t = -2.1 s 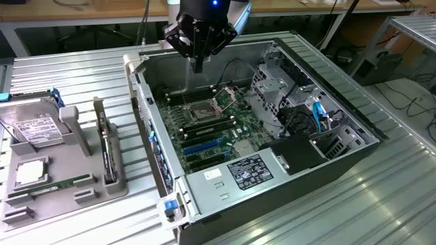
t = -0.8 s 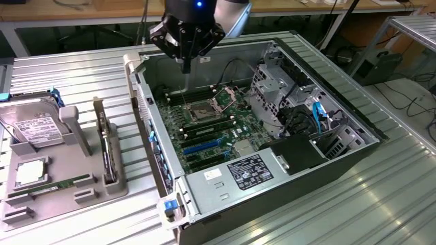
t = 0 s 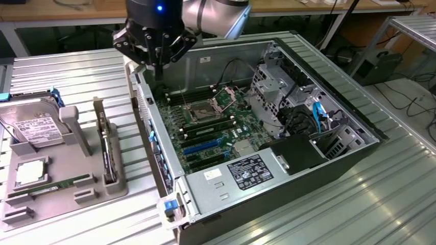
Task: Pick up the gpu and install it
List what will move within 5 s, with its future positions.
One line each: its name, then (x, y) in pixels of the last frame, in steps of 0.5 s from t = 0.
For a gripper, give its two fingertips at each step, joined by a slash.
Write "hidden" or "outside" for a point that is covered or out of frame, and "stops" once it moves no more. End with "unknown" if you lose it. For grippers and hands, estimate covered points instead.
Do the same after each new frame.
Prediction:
gripper: (157, 78)/(157, 78) (144, 82)/(144, 82) (131, 88)/(130, 88) (119, 95)/(119, 95) (107, 102)/(107, 102) (97, 108)/(97, 108) (95, 110)/(95, 110) (95, 110)/(95, 110) (95, 110)/(95, 110) (101, 109)/(88, 111) (105, 109)/(84, 112)

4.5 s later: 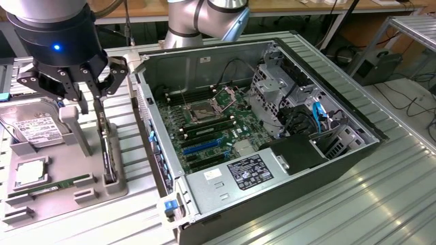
gripper: (101, 109)/(88, 111) (105, 109)/(84, 112) (105, 115)/(84, 118) (105, 120)/(84, 123) (106, 124)/(86, 127) (108, 129)/(89, 133) (110, 135)/(91, 139) (112, 138)/(93, 141) (113, 141)/(95, 144) (114, 144)/(96, 147) (114, 147)/(97, 150)

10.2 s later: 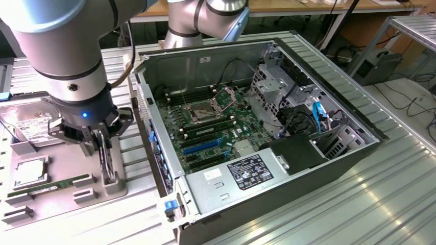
graphics card with black fan: (104, 144) (99, 136) (95, 128) (97, 119) (100, 109) (104, 100) (108, 90) (122, 85) (143, 83) (161, 81) (179, 81)
gripper: (108, 146)/(99, 147) (104, 138)/(95, 140) (100, 126)/(90, 128) (97, 118)/(86, 120) (95, 111)/(83, 113) (97, 101)/(85, 103) (109, 91)/(97, 93) (128, 81)/(115, 82) (147, 77)/(135, 78) (165, 74)/(153, 75) (182, 72)/(171, 74)

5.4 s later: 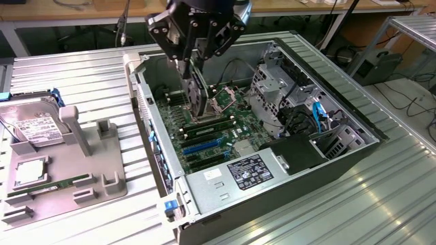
graphics card with black fan: (193, 81) (210, 81) (220, 81) (228, 81) (234, 81) stops
gripper: (198, 75)/(189, 76) (213, 77)/(204, 78) (223, 78)/(215, 79) (232, 78)/(224, 79) (240, 79)/(232, 80) stops

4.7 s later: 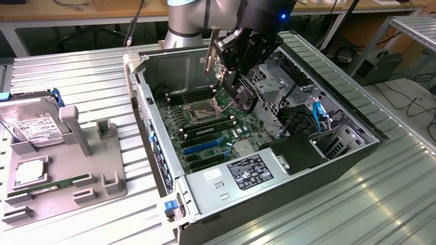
graphics card with black fan: (232, 81) (231, 81) (230, 81) (230, 81) (229, 81) (229, 82) (228, 83) (228, 84) (227, 85) (227, 87) (226, 89)
gripper: (239, 80)/(232, 82) (238, 80)/(232, 83) (238, 80)/(233, 83) (238, 80)/(233, 84) (238, 81)/(234, 85) (239, 81)/(235, 86) (239, 81)/(236, 86) (239, 81)/(237, 87) (238, 82)/(237, 88) stops

